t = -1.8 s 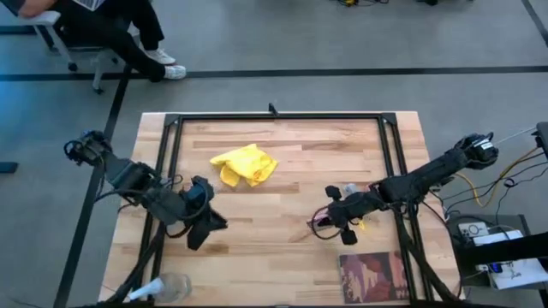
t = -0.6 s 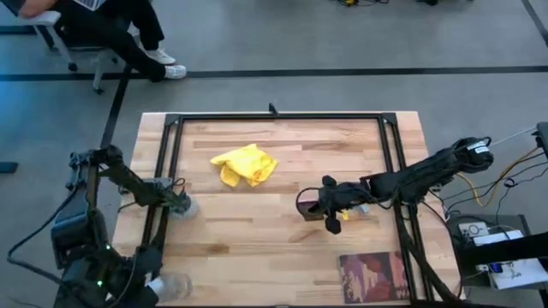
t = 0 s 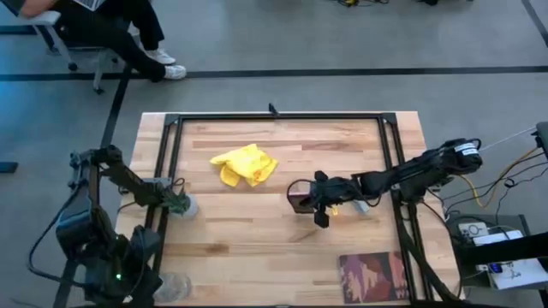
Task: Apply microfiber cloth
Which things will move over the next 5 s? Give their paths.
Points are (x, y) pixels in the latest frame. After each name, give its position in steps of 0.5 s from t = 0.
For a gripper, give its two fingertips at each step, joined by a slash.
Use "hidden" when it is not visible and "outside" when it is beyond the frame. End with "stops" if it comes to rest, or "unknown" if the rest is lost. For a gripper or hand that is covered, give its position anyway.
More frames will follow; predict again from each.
pink smartphone: (301, 204) (299, 196) (299, 196) (299, 197) (299, 197) (305, 195) (315, 190) (322, 189) (324, 189) (320, 188) (294, 204)
clear spray bottle: (165, 288) (165, 288) (165, 288) (165, 288) (165, 288) (177, 280) (209, 255) (240, 223) (257, 204) (258, 204) (243, 228)
left gripper: (162, 281)/(145, 299) (164, 281)/(146, 299) (162, 282)/(149, 298) (160, 283)/(152, 296) (159, 283)/(154, 295) (172, 274)/(166, 285) (205, 246)/(198, 256) (238, 212)/(230, 221) (257, 195)/(247, 202) (256, 196)/(247, 203) (242, 215)/(233, 222)
right gripper: (299, 203)/(301, 206) (297, 195)/(299, 198) (297, 195)/(299, 199) (297, 196)/(299, 199) (297, 196)/(299, 199) (301, 193)/(302, 196) (310, 189)/(312, 192) (317, 188)/(319, 191) (320, 188)/(322, 191) (318, 186)/(319, 190) (290, 202)/(292, 205)

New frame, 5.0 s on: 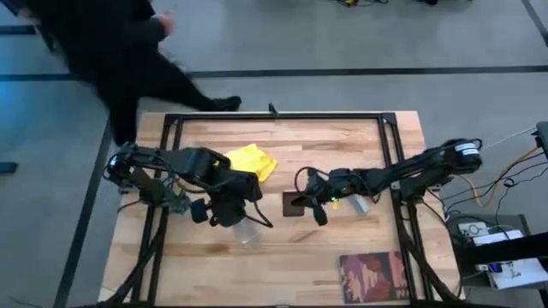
pink smartphone: (294, 204) (278, 215) (279, 209) (279, 212) (280, 217) (284, 216) (297, 193) (294, 174) (286, 173) (284, 177) (282, 181)
clear spray bottle: (243, 228) (253, 220) (253, 217) (253, 217) (250, 214) stops
left gripper: (242, 215)/(233, 222) (253, 206)/(242, 214) (248, 190)/(232, 204) (237, 183)/(235, 200) (238, 182)/(237, 196) (238, 181)/(237, 193) (233, 180)/(233, 190) (233, 182)/(231, 194) (235, 185)/(230, 202) (245, 189)/(235, 210) (253, 191)/(240, 213)
right gripper: (290, 202)/(292, 205) (276, 213)/(277, 216) (277, 207)/(278, 210) (277, 210)/(278, 214) (278, 215)/(280, 219) (282, 215)/(284, 218) (295, 194)/(296, 197) (292, 175)/(294, 179) (283, 173)/(285, 176) (281, 177)/(282, 180) (279, 179)/(281, 183)

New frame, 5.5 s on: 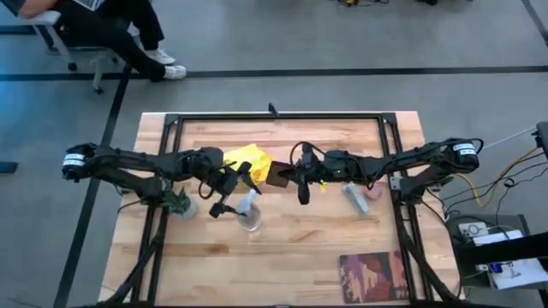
pink smartphone: (279, 174) (278, 169) (276, 168) (275, 164) (280, 163) (279, 165) (278, 166) (276, 163) (274, 160) (271, 161) (266, 169)
clear spray bottle: (248, 211) (249, 210) (250, 209) (250, 209) (250, 209) (251, 206) stops
left gripper: (261, 193)/(247, 215) (262, 192)/(248, 213) (262, 191)/(249, 212) (262, 191)/(249, 212) (261, 191)/(249, 212) (261, 188)/(251, 210) stops
right gripper: (277, 173)/(279, 176) (276, 169)/(278, 172) (275, 167)/(276, 170) (274, 163)/(275, 166) (277, 162)/(278, 165) (278, 164)/(278, 169) (277, 165)/(277, 169) (275, 162)/(275, 166) (273, 159)/(273, 163) (269, 161)/(270, 165) (264, 169)/(265, 172)

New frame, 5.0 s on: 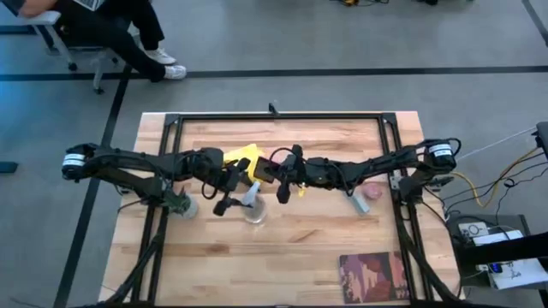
pink smartphone: (266, 169) (271, 178) (281, 194) (284, 200) (282, 190) (281, 176) (277, 168) (271, 164) (270, 160) (270, 159) (272, 156)
right gripper: (264, 169)/(265, 172) (269, 177)/(270, 181) (278, 194)/(280, 197) (282, 202)/(284, 201) (280, 191)/(283, 191) (279, 176)/(282, 180) (274, 169)/(277, 174) (268, 166)/(271, 171) (266, 161)/(269, 166) stops

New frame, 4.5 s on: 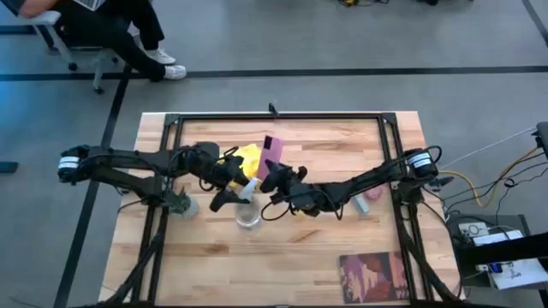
pink smartphone: (270, 159) (272, 156) (273, 157) (273, 159) (272, 161) (271, 163) (272, 167) (273, 169) (273, 170) (273, 175) (274, 175)
left gripper: (255, 187)/(249, 203) (255, 187)/(250, 201) (253, 188)/(252, 199) (254, 191)/(250, 205) (255, 195)/(249, 211) (255, 198)/(247, 216) (253, 195)/(245, 212) stops
right gripper: (265, 160)/(269, 165) (267, 157)/(271, 163) (269, 159)/(272, 164) (269, 161)/(272, 166) (268, 163)/(272, 168) (268, 165)/(271, 170) (269, 169)/(272, 175) (269, 170)/(273, 175) (270, 171)/(273, 176) (271, 178)/(274, 183) (272, 177)/(275, 182)

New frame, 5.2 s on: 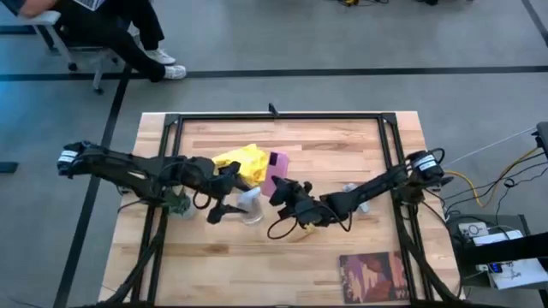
pink smartphone: (275, 175) (275, 174) (275, 173) (276, 172) (279, 174) (284, 188) (289, 206) (289, 216) (286, 212) (289, 219) (286, 217)
clear spray bottle: (250, 206) (250, 205) (250, 200) (251, 202) (257, 215) (261, 224) (263, 227) (261, 232) (258, 239) stops
left gripper: (254, 192)/(247, 212) (248, 187)/(242, 205) (241, 172)/(237, 191) (247, 173)/(242, 187) (247, 196)/(245, 208) (247, 206)/(245, 216) (249, 201)/(248, 210) (251, 211)/(250, 218) (250, 221)/(248, 228) (248, 216)/(248, 223) (249, 214)/(248, 222)
right gripper: (272, 176)/(276, 181) (272, 175)/(276, 181) (272, 175)/(276, 180) (273, 174)/(276, 179) (275, 176)/(278, 181) (280, 190)/(284, 195) (286, 208)/(289, 213) (285, 217)/(289, 221) (282, 213)/(286, 217) (286, 220)/(290, 224) (284, 218)/(287, 222)

